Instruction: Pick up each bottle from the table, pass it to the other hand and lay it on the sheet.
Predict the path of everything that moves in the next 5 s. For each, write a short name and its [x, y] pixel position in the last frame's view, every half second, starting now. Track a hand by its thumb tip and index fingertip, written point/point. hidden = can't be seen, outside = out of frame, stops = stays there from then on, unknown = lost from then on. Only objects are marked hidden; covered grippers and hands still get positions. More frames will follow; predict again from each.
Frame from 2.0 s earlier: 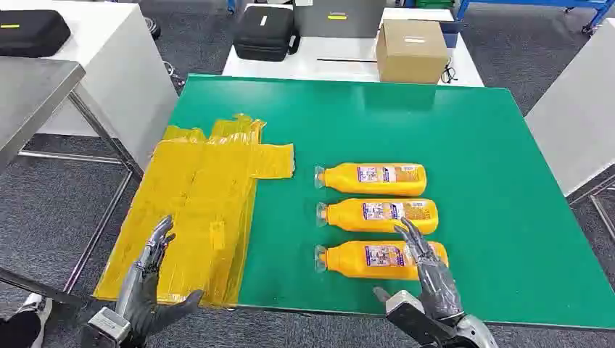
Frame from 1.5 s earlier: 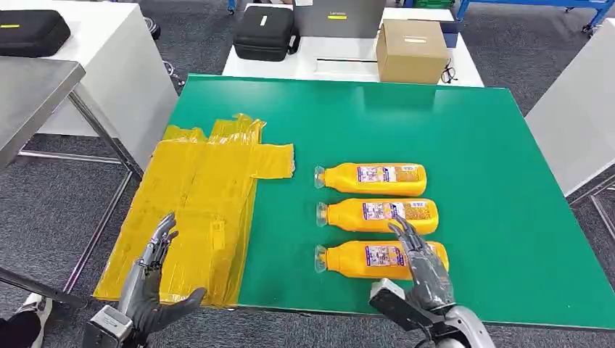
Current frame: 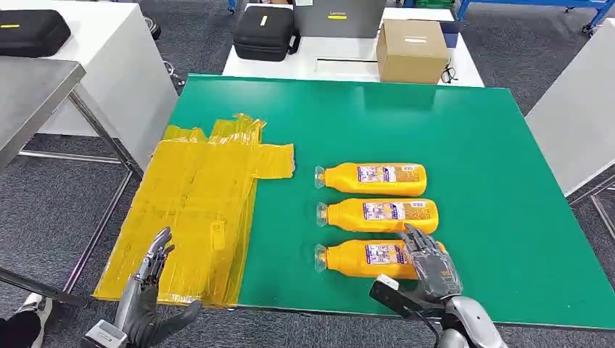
orange detergent bottle: [384, 259] [382, 257] [381, 252] [356, 253] [325, 251] [293, 266] [291, 282] [288, 283] [285, 284] [243, 258] [175, 214]
left robot hand: [199, 303]/[169, 229] [198, 305]/[165, 230] [194, 301]/[160, 226] [195, 293]/[161, 217] [222, 285]/[198, 206] [263, 304]/[261, 219] [277, 321]/[287, 237] [278, 317]/[281, 244] [279, 313]/[275, 251] [249, 280]/[242, 226] [199, 229]/[190, 180]
right robot hand: [386, 280]/[401, 232] [382, 278]/[392, 228] [382, 274]/[389, 235] [371, 278]/[369, 235] [342, 277]/[339, 231] [315, 291]/[306, 244] [307, 306]/[300, 259] [304, 317]/[285, 257] [301, 327]/[269, 255] [305, 320]/[282, 245] [314, 300]/[312, 232]

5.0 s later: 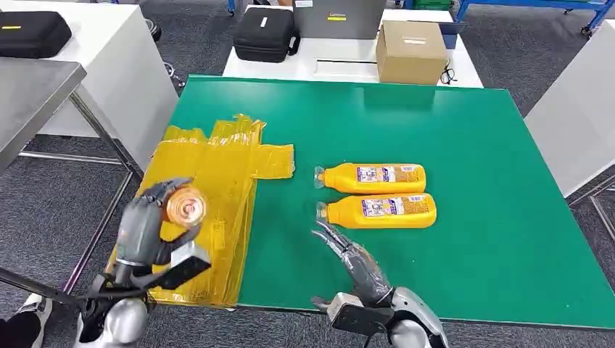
orange detergent bottle: [175, 214] [169, 173] [174, 161] [199, 159] [207, 145] [205, 150] [204, 155] stops
orange detergent bottle: [379, 211] [379, 211] [379, 211] [379, 211] [379, 211] [379, 211] [379, 211] [379, 211] [378, 211] [374, 208] [362, 199]
left robot hand: [199, 229]/[190, 180] [200, 187]/[188, 148] [203, 173]/[196, 137] [224, 174]/[206, 120] [228, 200]/[205, 126] [250, 259]/[234, 165] [259, 301]/[245, 198] [254, 303]/[236, 202] [249, 303]/[228, 201] [240, 298]/[214, 198] [235, 293]/[206, 195]
right robot hand: [314, 300]/[312, 232] [308, 296]/[307, 227] [307, 295]/[307, 227] [312, 290]/[312, 224] [327, 263]/[332, 203] [344, 239]/[350, 186] [363, 234]/[375, 186] [374, 233]/[386, 187] [377, 232]/[388, 187] [376, 227]/[384, 190] [371, 219]/[370, 183]

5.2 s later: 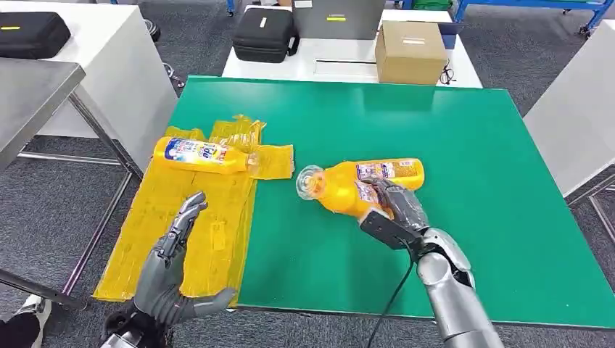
orange detergent bottle: [357, 196] [356, 211] [343, 232] [331, 253] [307, 267] [291, 271] [271, 256] [250, 238] [219, 213] [188, 192] [174, 183]
left robot hand: [233, 291]/[203, 194] [221, 275]/[182, 187] [234, 271]/[208, 188] [246, 267]/[234, 188] [268, 292]/[272, 211] [283, 303]/[294, 220] [277, 285]/[283, 216] [267, 261]/[265, 209] [242, 239]/[241, 195] [217, 219]/[217, 176] [211, 199]/[204, 157]
right robot hand: [369, 215]/[365, 180] [362, 237]/[361, 196] [355, 259]/[351, 214] [347, 280]/[340, 233] [328, 291]/[320, 242] [315, 291]/[301, 246] [312, 291]/[301, 238] [311, 291]/[306, 227] [311, 285]/[310, 217] [310, 279]/[313, 211] [311, 277]/[314, 208]

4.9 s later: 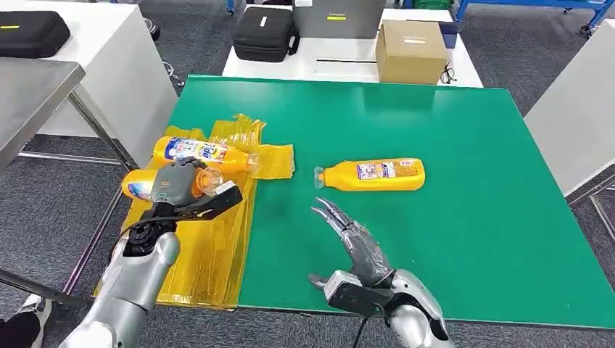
orange detergent bottle: [171, 185] [188, 179] stops
orange detergent bottle: [372, 175] [372, 175] [372, 175] [372, 175] [372, 175] [372, 175] [372, 175] [372, 175] [372, 176] [373, 189] [374, 204]
left robot hand: [208, 200]/[203, 162] [225, 196]/[211, 137] [242, 210]/[219, 139] [255, 248]/[236, 161] [271, 301]/[261, 203] [275, 323]/[270, 219] [274, 331]/[271, 223] [277, 337]/[277, 229] [279, 335]/[278, 227] [280, 334]/[281, 224] [282, 334]/[283, 225]
right robot hand: [309, 278]/[312, 209] [316, 273]/[320, 206] [320, 245]/[323, 185] [322, 218]/[325, 163] [335, 191]/[339, 144] [348, 190]/[351, 146] [355, 194]/[359, 155] [360, 202]/[365, 163] [364, 209]/[368, 167] [362, 195]/[366, 165] [360, 192]/[362, 160]

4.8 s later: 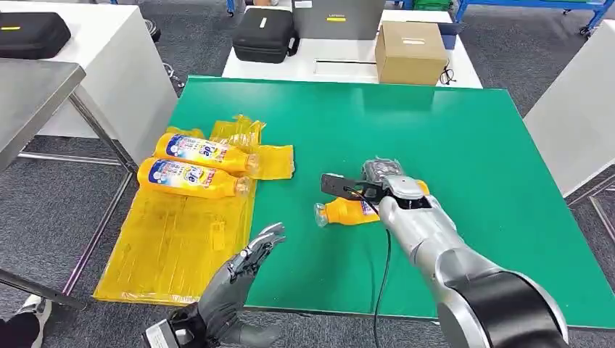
orange detergent bottle: [375, 205] [374, 203] [374, 202] [374, 202] [374, 202] [373, 199] [374, 200] [375, 198] [374, 196] [370, 195] [368, 192]
left robot hand: [282, 334]/[283, 225] [282, 334]/[283, 225] [280, 332]/[282, 225] [279, 329]/[278, 225] [273, 325]/[263, 224] [270, 325]/[261, 226] [269, 325]/[261, 227] [268, 323]/[258, 226] [264, 323]/[252, 225] [258, 326]/[244, 226] [255, 326]/[238, 225]
right robot hand: [361, 192]/[365, 164] [357, 191]/[358, 153] [358, 183]/[363, 139] [367, 179]/[374, 131] [388, 189]/[390, 144] [404, 205]/[406, 163] [389, 212]/[390, 172] [377, 215]/[375, 178] [372, 213]/[367, 178] [371, 210]/[365, 176] [371, 207]/[366, 174]

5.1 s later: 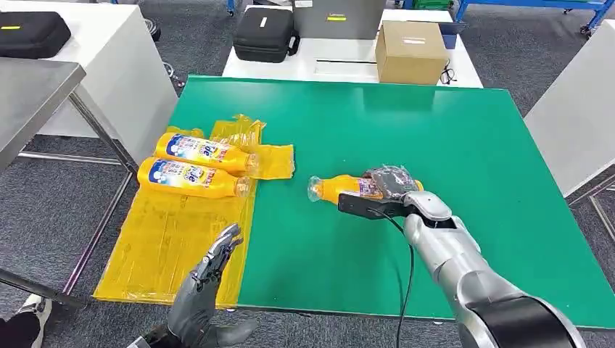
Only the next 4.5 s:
orange detergent bottle: [368, 191] [369, 177] [395, 186] [369, 214] [343, 243] [321, 263] [313, 252] [309, 254] [314, 252] [317, 249]
left robot hand: [255, 325]/[237, 225] [250, 325]/[233, 223] [192, 266]/[153, 187] [210, 266]/[181, 185] [227, 266]/[209, 183] [247, 271]/[240, 186] [276, 294]/[284, 210] [287, 306]/[300, 223] [284, 308]/[296, 217] [280, 316]/[292, 220]
right robot hand: [371, 207]/[366, 173] [376, 196]/[373, 162] [397, 209]/[403, 169] [375, 236]/[376, 195] [353, 264]/[348, 221] [334, 283]/[325, 239] [325, 273]/[317, 226] [321, 273]/[313, 225] [325, 273]/[316, 228] [327, 270]/[319, 228]

